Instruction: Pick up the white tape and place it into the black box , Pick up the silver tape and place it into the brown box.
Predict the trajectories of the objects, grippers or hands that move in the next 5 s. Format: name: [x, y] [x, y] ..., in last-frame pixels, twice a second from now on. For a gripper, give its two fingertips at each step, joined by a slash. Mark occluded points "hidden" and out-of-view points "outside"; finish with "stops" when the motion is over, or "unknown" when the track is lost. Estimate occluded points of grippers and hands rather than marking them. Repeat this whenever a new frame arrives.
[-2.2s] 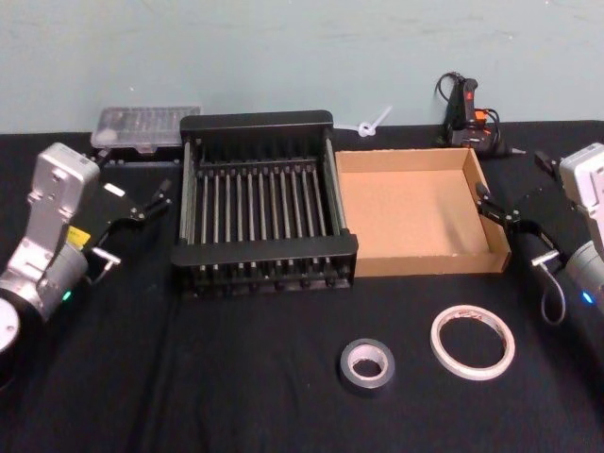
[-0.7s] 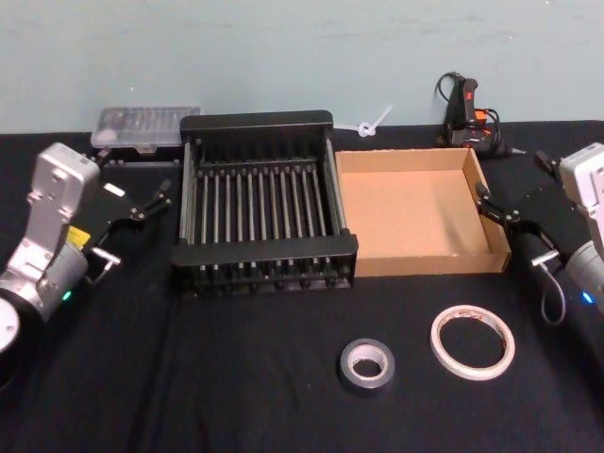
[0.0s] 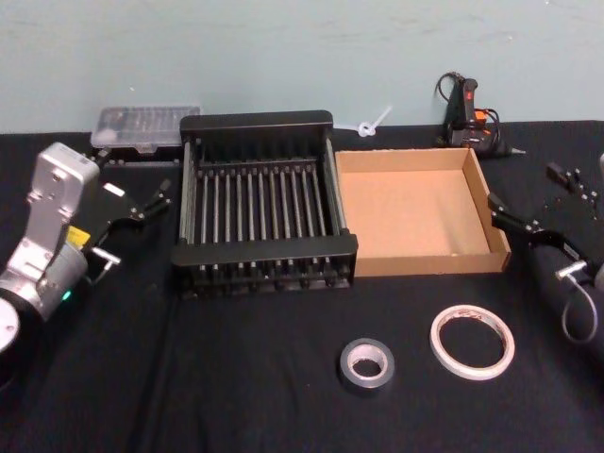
robot's right gripper: [491, 194]/[546, 168] [488, 248]/[539, 221] [476, 297]/[522, 268] [467, 316]/[510, 288] [464, 322]/[507, 294] [462, 325]/[505, 297] [456, 327]/[497, 297] [449, 331]/[490, 300] [449, 331]/[490, 300] [450, 331]/[489, 300] [457, 324]/[480, 306]

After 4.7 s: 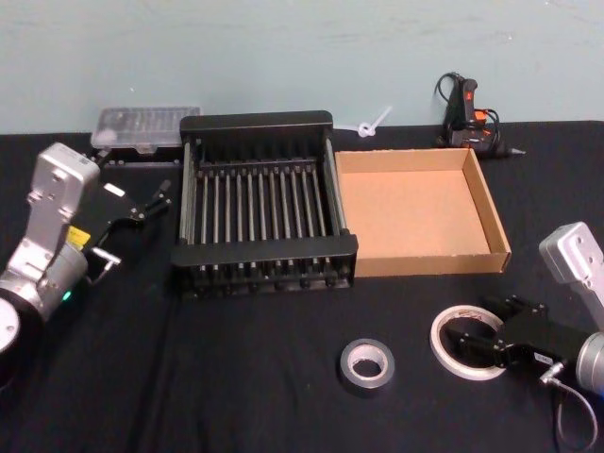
white tape roll: [473, 343] [466, 349] [459, 347] [453, 338] [440, 301] [412, 245] [375, 221] [338, 197] [303, 178] [293, 179] [295, 208]
robot's right gripper: [452, 328]/[485, 302] [462, 321]/[477, 309] [470, 318]/[474, 314] [468, 314]/[473, 310] [460, 271]/[465, 268] [431, 213]/[436, 209] [391, 185]/[396, 182] [349, 163]/[354, 159] [320, 149]/[325, 145] [306, 151]/[311, 147] [305, 152]/[313, 144]

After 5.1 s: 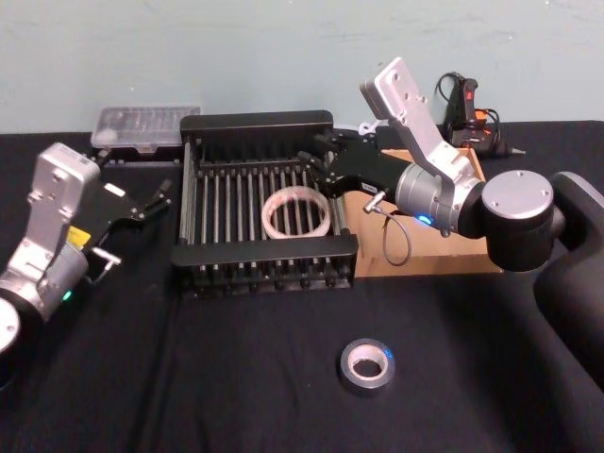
robot's right gripper: [302, 154]/[315, 142] [293, 161]/[323, 134] [297, 161]/[338, 126] [344, 171]/[387, 136] [377, 239]/[417, 200] [359, 307]/[393, 264] [360, 345]/[390, 300] [362, 357]/[391, 312] [362, 361]/[391, 317] [361, 362]/[390, 319] [362, 359]/[388, 321]

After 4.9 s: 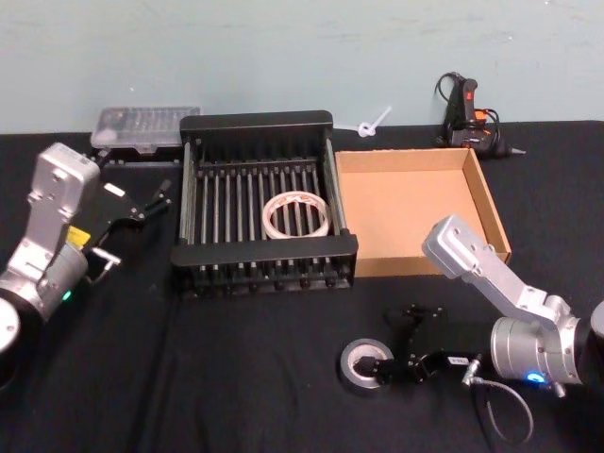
silver tape roll: [367, 367] [371, 360] [374, 359] [374, 357] [398, 293] [427, 225] [435, 203] [435, 200] [431, 219] stops
robot's right gripper: [362, 360]/[389, 320] [368, 350]/[383, 328] [375, 343]/[381, 335] [375, 342]/[381, 334] [397, 282]/[404, 275] [434, 207]/[442, 201] [441, 188]/[450, 183] [442, 188]/[450, 183] [431, 191]/[456, 178] [422, 197]/[466, 173] [435, 169]/[484, 146]

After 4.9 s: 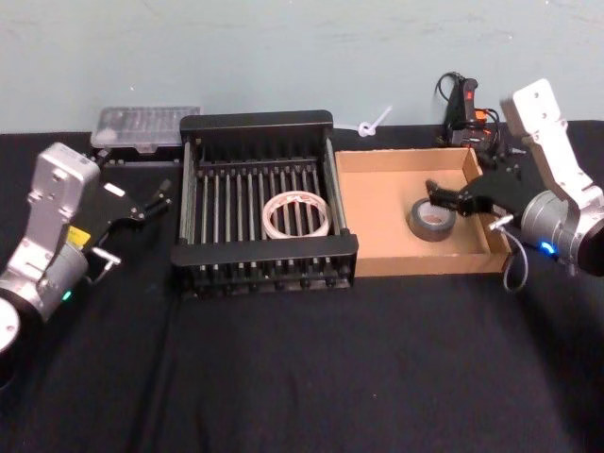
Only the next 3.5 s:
robot's right gripper: [429, 183]/[476, 160] [445, 159]/[500, 133] [457, 173]/[513, 151] stops

